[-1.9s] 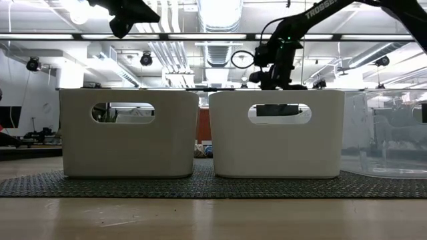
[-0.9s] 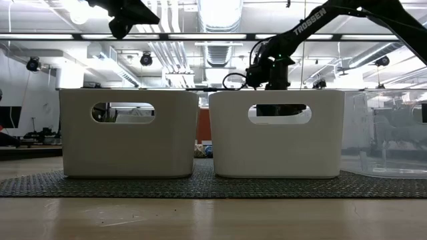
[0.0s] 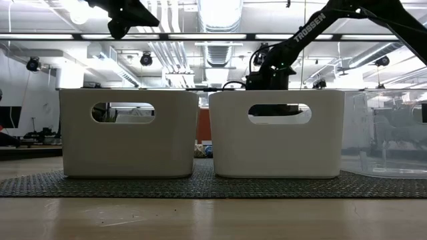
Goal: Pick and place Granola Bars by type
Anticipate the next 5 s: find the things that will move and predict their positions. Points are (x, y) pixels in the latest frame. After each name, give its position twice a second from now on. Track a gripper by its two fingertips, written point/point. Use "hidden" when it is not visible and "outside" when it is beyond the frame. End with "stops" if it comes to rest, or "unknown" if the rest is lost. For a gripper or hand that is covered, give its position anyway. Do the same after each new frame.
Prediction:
robot's right gripper: (268, 141)/(279, 142) (269, 145)/(281, 146) (269, 150)/(281, 151) (270, 151)/(281, 152) (272, 150)/(284, 151) (276, 150)/(283, 151) (275, 146)/(282, 147) (276, 149)/(284, 149) (280, 152)/(288, 152) (282, 152)/(288, 152) (284, 152)/(286, 152)

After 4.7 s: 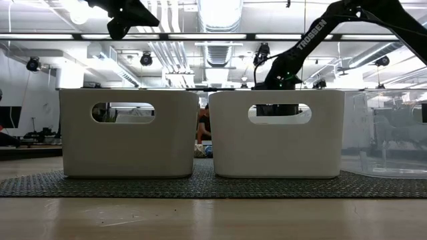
red and white wrapped granola bar: hidden hidden hidden hidden (239, 44) (212, 29) (189, 35) (170, 54) (161, 85) (167, 104) hidden
robot's left gripper: (159, 24)/(159, 24) (159, 24)/(159, 24) (159, 24)/(159, 24) (159, 24)/(159, 24) (158, 23)/(158, 23) (149, 18)/(149, 18) (147, 20)/(147, 20) (145, 18)/(145, 18) stops
robot's right gripper: (284, 152)/(287, 152) (284, 151)/(285, 151) (278, 122)/(279, 122) (261, 81)/(263, 82) (235, 52)/(236, 53) (207, 43)/(208, 45) (184, 42)/(185, 45) (167, 68)/(168, 70) (159, 97)/(160, 99) (164, 109)/(166, 110) (168, 113)/(170, 115)

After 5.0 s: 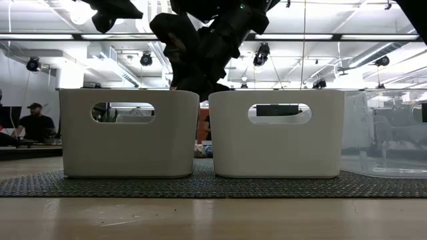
robot's left gripper: (143, 17)/(143, 17) (143, 17)/(143, 17) (143, 17)/(143, 17) (143, 17)/(143, 17) (143, 16)/(143, 16) (143, 16)/(143, 16) (143, 14)/(143, 14) (147, 4)/(147, 4) outside (171, 11)/(173, 3) (189, 18)/(194, 6)
robot's right gripper: (168, 113)/(170, 115) (168, 113)/(169, 115) (169, 114)/(176, 119) (167, 108)/(178, 117) (175, 69)/(176, 71) (198, 15)/(198, 15) outside outside (331, 5)/(331, 5) (332, 8)/(332, 8) (333, 11)/(333, 11)

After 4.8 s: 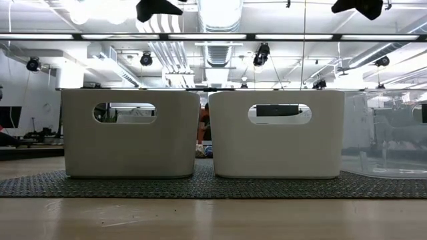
robot's left gripper: (183, 14)/(186, 3) (193, 26)/(199, 15) (193, 38)/(200, 28) (203, 50)/(211, 43) (212, 85)/(223, 78) (216, 108)/(228, 104) (218, 130)/(230, 127) (217, 136)/(229, 134) (216, 136)/(228, 134) (213, 142)/(225, 140) (222, 141)/(234, 137)

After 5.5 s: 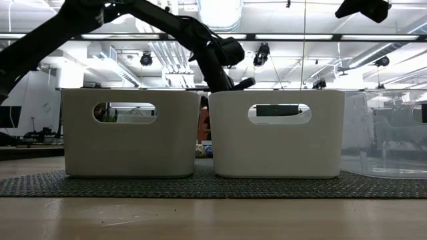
robot's left gripper: (228, 123)/(240, 119) (223, 123)/(234, 119) (225, 124)/(236, 119) (236, 123)/(247, 119) (222, 126)/(233, 122) (213, 130)/(226, 127) (213, 146)/(227, 143) (215, 149)/(228, 147) stops

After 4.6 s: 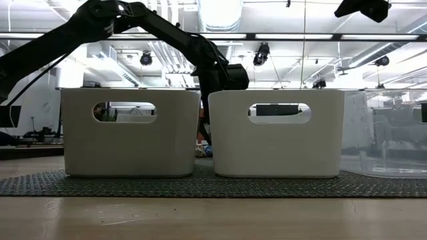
multicoloured wrapped granola bar: (202, 151) (202, 151) (204, 151) (206, 150) (208, 150) (210, 150) (211, 147) (213, 127) (219, 84) (218, 30) (198, 8)
robot's left gripper: (213, 149)/(226, 147) (213, 149)/(226, 147) (211, 150)/(224, 148) (213, 150)/(220, 149) (215, 149)/(217, 149) (216, 149)/(216, 149) (216, 147)/(217, 147) (218, 131)/(218, 131) (220, 79)/(220, 79) (217, 27)/(217, 27) outside

